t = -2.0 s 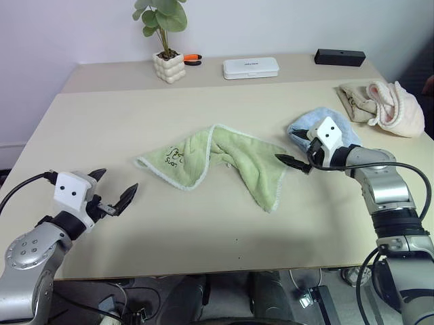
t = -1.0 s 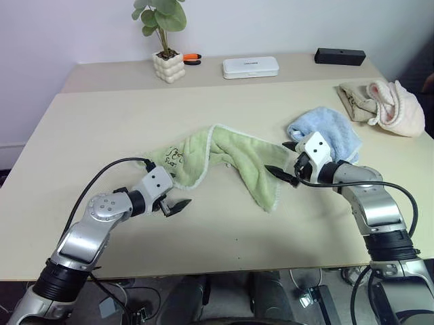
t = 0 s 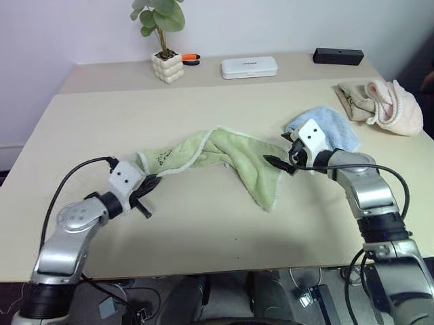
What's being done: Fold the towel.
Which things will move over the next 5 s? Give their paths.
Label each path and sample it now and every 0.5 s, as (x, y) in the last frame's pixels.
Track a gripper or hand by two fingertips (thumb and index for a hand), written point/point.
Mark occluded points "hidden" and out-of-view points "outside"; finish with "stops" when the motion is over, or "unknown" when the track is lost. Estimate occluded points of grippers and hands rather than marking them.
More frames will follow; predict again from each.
green towel: (220, 158) (221, 159) (215, 139) (186, 72) (192, 144) (195, 159) (189, 138) (168, 86) (182, 168) (186, 187) (187, 183)
left gripper: (158, 175)/(162, 177) (153, 179)/(157, 182) (132, 142)/(135, 144) (71, 28)/(74, 30) (95, 138)/(98, 140) (109, 157)/(113, 159) (95, 119)/(98, 121) (46, 78)/(49, 80) (65, 192)/(67, 193) (84, 194)/(86, 195) (104, 177)/(109, 182)
right gripper: (281, 135)/(263, 156) (281, 141)/(268, 152) (281, 121)/(278, 123) (290, 41)/(287, 46) (268, 144)/(265, 155) (268, 166)/(264, 180) (275, 116)/(273, 121) (281, 75)/(279, 77) (295, 159)/(291, 167) (285, 164)/(281, 171) (279, 159)/(271, 166)
human hand: (428, 89)/(420, 91) (428, 91)/(421, 92) (430, 91)/(422, 92) outside (427, 89)/(419, 90) (425, 87)/(416, 88) (424, 87)/(416, 89) (404, 69)/(396, 71) (407, 77)/(399, 79) stops

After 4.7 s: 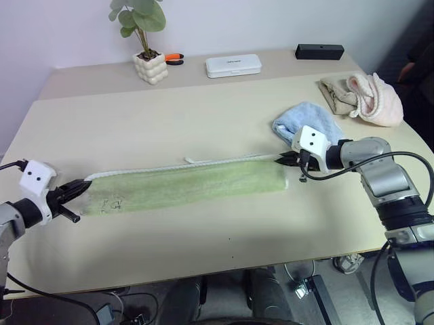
green towel: (186, 185) (188, 183) (190, 181) (191, 181) (196, 181) (222, 179) (202, 183) stops
left gripper: (90, 179)/(92, 181) (117, 176)/(124, 184) (150, 172)/(162, 188) (183, 177)/(197, 200) (190, 185)/(205, 208) (192, 187)/(207, 210) (193, 189)/(208, 211) (184, 186)/(201, 205) (175, 182)/(194, 199) (143, 195)/(169, 202) (144, 191)/(150, 187)
right gripper: (279, 154)/(274, 160) (280, 166)/(270, 173) (283, 184)/(267, 190) (282, 191)/(266, 194) (281, 176)/(277, 172) (297, 169)/(294, 167) (235, 181)/(228, 186) (234, 179)/(229, 182) (233, 177)/(231, 179) (231, 154)/(225, 171) (217, 157)/(210, 189)
human hand: (406, 77)/(397, 80) (409, 80)/(400, 83) (415, 88)/(407, 90) (422, 99)/(414, 102) outside outside outside outside outside outside outside

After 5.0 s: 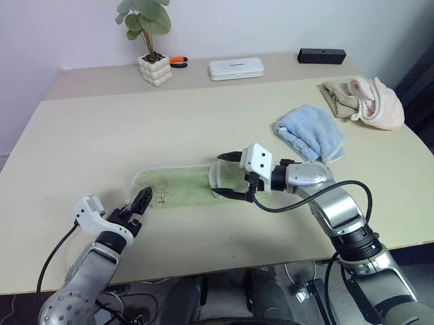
green towel: (201, 184) (188, 182) (164, 178) (176, 180) (176, 181) (176, 181) (176, 181) (176, 181) (173, 165) (33, 162) (24, 194)
left gripper: (144, 191)/(150, 187) (126, 182)/(129, 181) (124, 160)/(127, 160) (183, 180)/(188, 182) (142, 166)/(153, 171) (159, 180)/(161, 181) (150, 181)/(154, 181) (146, 187)/(160, 183) (156, 168)/(159, 167) (22, 153)/(24, 152) outside
right gripper: (217, 157)/(210, 189) (216, 161)/(208, 194) (222, 160)/(216, 191) (226, 161)/(219, 190) (223, 158)/(217, 178) (193, 172)/(190, 177) (204, 168)/(199, 186) (215, 165)/(209, 198) (215, 165)/(208, 199) (217, 164)/(210, 197) (222, 160)/(215, 192)

